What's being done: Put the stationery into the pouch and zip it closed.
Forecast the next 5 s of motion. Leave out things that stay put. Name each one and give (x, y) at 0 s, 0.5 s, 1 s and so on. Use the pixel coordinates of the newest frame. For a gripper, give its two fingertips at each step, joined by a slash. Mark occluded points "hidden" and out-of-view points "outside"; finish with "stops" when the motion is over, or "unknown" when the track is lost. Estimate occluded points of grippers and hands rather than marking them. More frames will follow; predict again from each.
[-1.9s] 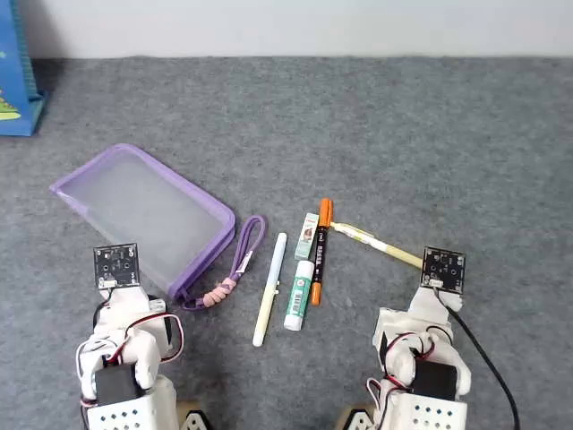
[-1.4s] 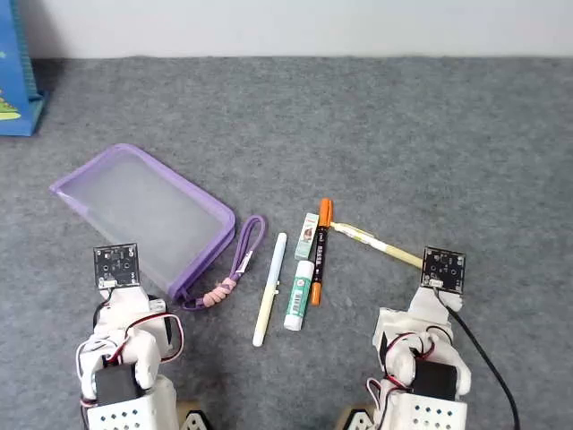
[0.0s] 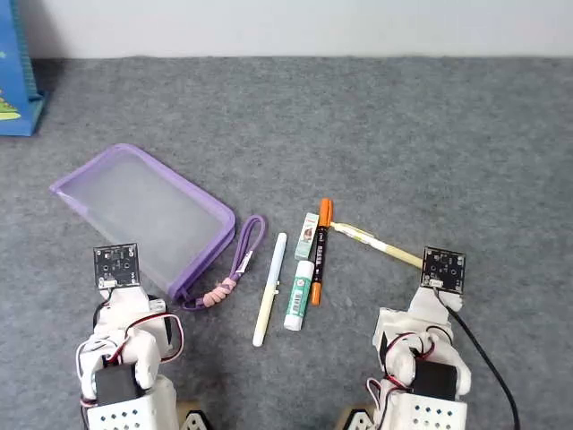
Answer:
purple mesh zipper pouch: (148, 215) (148, 215) (148, 215) (148, 215) (148, 215) (148, 215) (148, 215) (148, 215) (148, 215) (151, 214) (160, 212)
right gripper: (398, 327)/(407, 329) (398, 327)/(407, 329) (399, 326)/(408, 327) (395, 318)/(406, 314) (373, 287)/(393, 275) (304, 254)/(329, 228) (273, 247)/(297, 223) (252, 239)/(271, 221) (247, 231)/(256, 221) (258, 232)/(266, 224) (298, 245)/(310, 229)

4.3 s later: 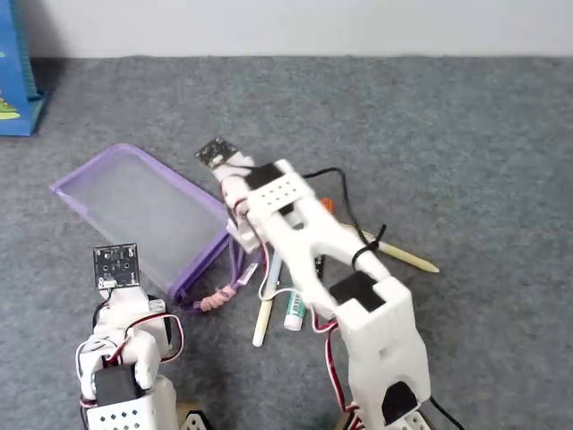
purple mesh zipper pouch: (148, 215) (157, 213) (166, 211) (169, 210) (169, 210) (169, 210) (164, 208) (154, 206) (156, 211) (162, 216) (170, 218)
left gripper: (141, 321)/(150, 320) (141, 321)/(150, 320) (141, 321)/(150, 320) (141, 321)/(150, 320) (141, 321)/(150, 320) (141, 321)/(150, 320) (141, 321)/(150, 320) (141, 321)/(150, 320) (116, 295)/(124, 293) (101, 274)/(122, 270) (113, 268)/(166, 263)
right gripper: (242, 228)/(248, 221) (282, 240)/(292, 227) (322, 252)/(337, 232) (290, 268)/(301, 243) (257, 272)/(263, 256) (258, 269)/(262, 260) (248, 263)/(252, 254) (230, 253)/(234, 244) (228, 253)/(232, 244) (230, 254)/(235, 245) (236, 252)/(240, 243)

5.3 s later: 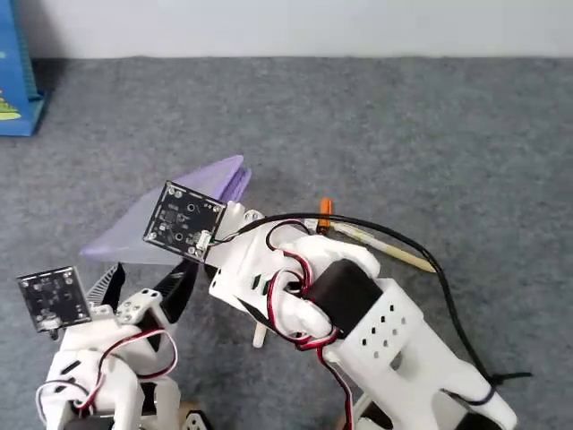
purple mesh zipper pouch: (175, 219) (175, 224) (170, 222) (181, 224) (192, 225) (181, 227) (185, 229) (186, 223) stops
left gripper: (120, 264)/(192, 259) (133, 262)/(204, 256) (123, 264)/(194, 257) (122, 265)/(164, 261) (121, 267)/(134, 264) (111, 270)/(118, 267) (119, 268)/(140, 270) (121, 268)/(132, 268) stops
right gripper: (239, 251)/(244, 242) (244, 248)/(250, 239) (252, 254)/(258, 245) (254, 257)/(260, 248) (257, 260)/(262, 251) (286, 256)/(292, 247) (304, 280)/(310, 271) (305, 303)/(325, 276) (290, 314)/(310, 281) (276, 313)/(289, 289) (268, 307)/(274, 296)

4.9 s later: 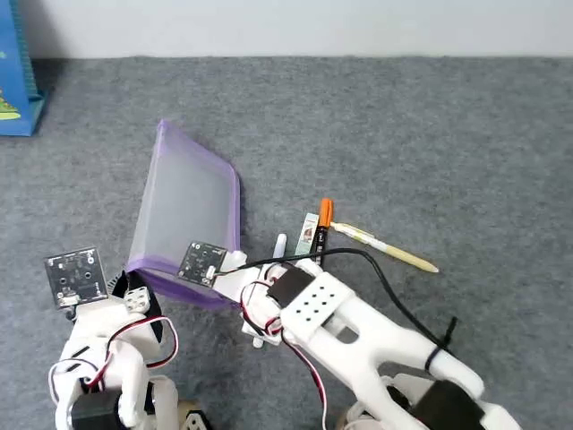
purple mesh zipper pouch: (187, 223) (187, 223) (191, 225) (201, 235) (206, 243) (201, 245) (196, 246) (189, 254) (184, 262) stops
left gripper: (124, 271)/(132, 271) (124, 271)/(132, 271) (125, 272)/(147, 271) (129, 276)/(176, 276) (133, 279)/(179, 283) (132, 277)/(167, 283) (131, 274)/(156, 283) (126, 273)/(138, 284) (118, 272)/(125, 284) (121, 274)/(129, 280) (124, 276)/(133, 278)
right gripper: (268, 308)/(273, 297) (271, 301)/(276, 291) (277, 292)/(282, 283) (292, 282)/(298, 273) (306, 276)/(312, 267) (309, 273)/(314, 265) (311, 271)/(317, 263) (329, 267)/(338, 257) (354, 272)/(382, 248) (360, 267)/(396, 241) (350, 249)/(374, 226)

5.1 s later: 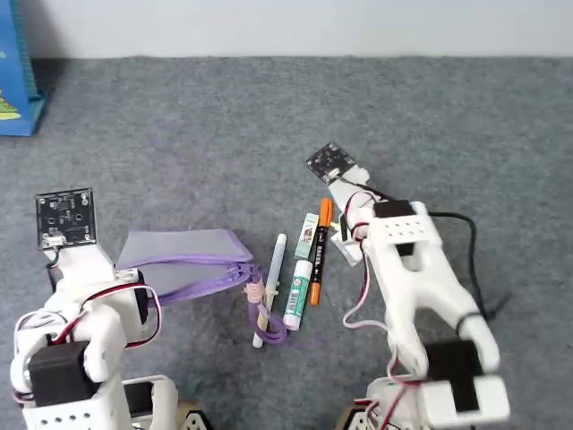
yellow and white click pen: (384, 247) hidden (382, 266) (377, 272) (347, 270) (286, 258) (243, 251) (209, 245) (186, 274) hidden hidden
right gripper: (346, 245)/(368, 222) (345, 236)/(352, 228) (351, 243)/(359, 236) (351, 250)/(360, 242) (330, 249)/(348, 240) (288, 234)/(312, 220) (247, 232)/(268, 214) (207, 230)/(225, 211) (207, 241)/(235, 210) (243, 255)/(274, 226) (290, 248)/(324, 239)

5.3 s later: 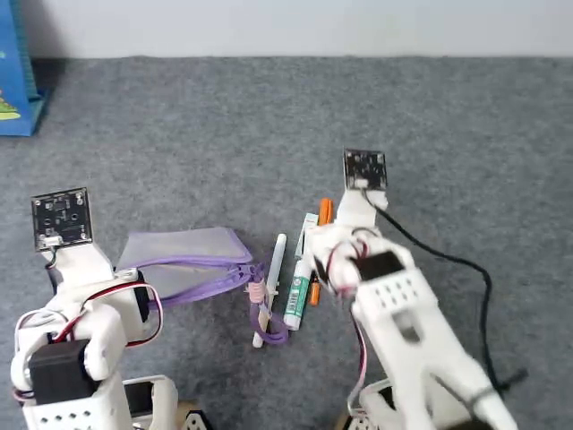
orange and black marker: (321, 251) (321, 251) (321, 252) (331, 262) (341, 272) (302, 268) (263, 264) (229, 260) (214, 259) (200, 257) (191, 256)
pale green eraser: (306, 236) (306, 236) (306, 236) (307, 242) (307, 248) stops
right gripper: (319, 245)/(355, 246) (318, 217)/(349, 220) (321, 212)/(336, 215) (327, 218)/(342, 219) (333, 224)/(349, 224) (299, 229)/(317, 221) (265, 234)/(285, 219) (235, 238)/(256, 217) (219, 238)/(239, 218) (204, 238)/(222, 220) (194, 238)/(211, 220)

